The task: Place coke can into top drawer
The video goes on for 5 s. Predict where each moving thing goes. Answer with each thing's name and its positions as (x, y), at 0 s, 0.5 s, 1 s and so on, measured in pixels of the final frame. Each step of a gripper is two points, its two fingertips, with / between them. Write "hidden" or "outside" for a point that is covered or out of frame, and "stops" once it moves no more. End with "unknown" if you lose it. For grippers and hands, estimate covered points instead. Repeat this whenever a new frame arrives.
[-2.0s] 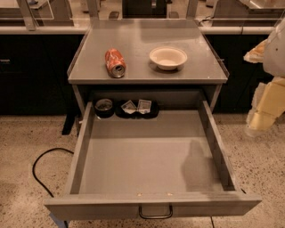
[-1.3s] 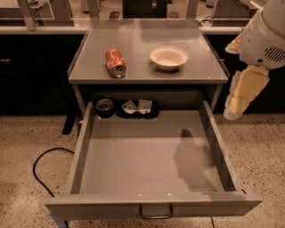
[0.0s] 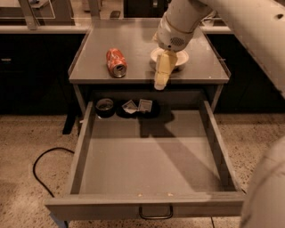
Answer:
robot gripper with yellow fingers: (159, 87)/(154, 39) (142, 82)/(133, 34) (134, 81)/(122, 34) (128, 78)/(120, 31) (116, 71)/(118, 30) (107, 66)/(117, 29) (101, 64)/(113, 29) (98, 65)/(112, 31) (96, 65)/(112, 33) (93, 66)/(111, 35) (90, 67)/(110, 37)

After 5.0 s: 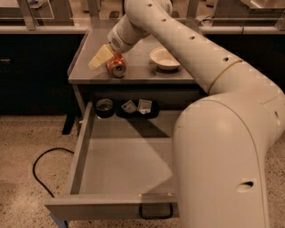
red coke can: (115, 63) (115, 63) (115, 63) (115, 63) (115, 63) (115, 65) (114, 67) (121, 65) (133, 62) (138, 65) (143, 68)
robot gripper with yellow fingers: (90, 67)/(110, 37) (89, 67)/(110, 39) (89, 69)/(110, 40) (90, 70)/(109, 42) (90, 71)/(109, 44) (95, 70)/(109, 49) (99, 68)/(108, 55) (107, 67)/(114, 53) (119, 66)/(124, 50) (125, 70)/(129, 53) (130, 74)/(134, 56)

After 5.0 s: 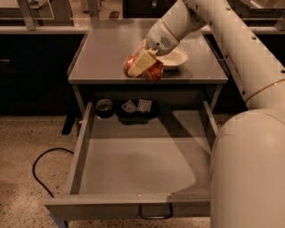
red coke can: (143, 68) (139, 68) (145, 72) (151, 86) (156, 116) (155, 119) (151, 130) (144, 141) (137, 153) stops
robot gripper with yellow fingers: (130, 74)/(134, 56) (127, 73)/(130, 55) (131, 77)/(134, 57) (137, 91)/(139, 70) (142, 123)/(142, 103) (141, 126)/(142, 105) (138, 136)/(139, 116) (132, 146)/(134, 128) (125, 158)/(128, 141) stops

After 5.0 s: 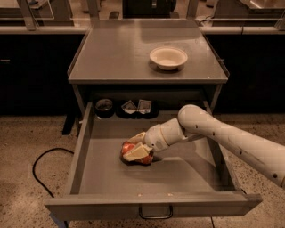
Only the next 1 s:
red coke can: (137, 153) (137, 155) (138, 159)
robot gripper with yellow fingers: (125, 158)/(128, 141) (126, 160)/(130, 139) (129, 169)/(135, 133)

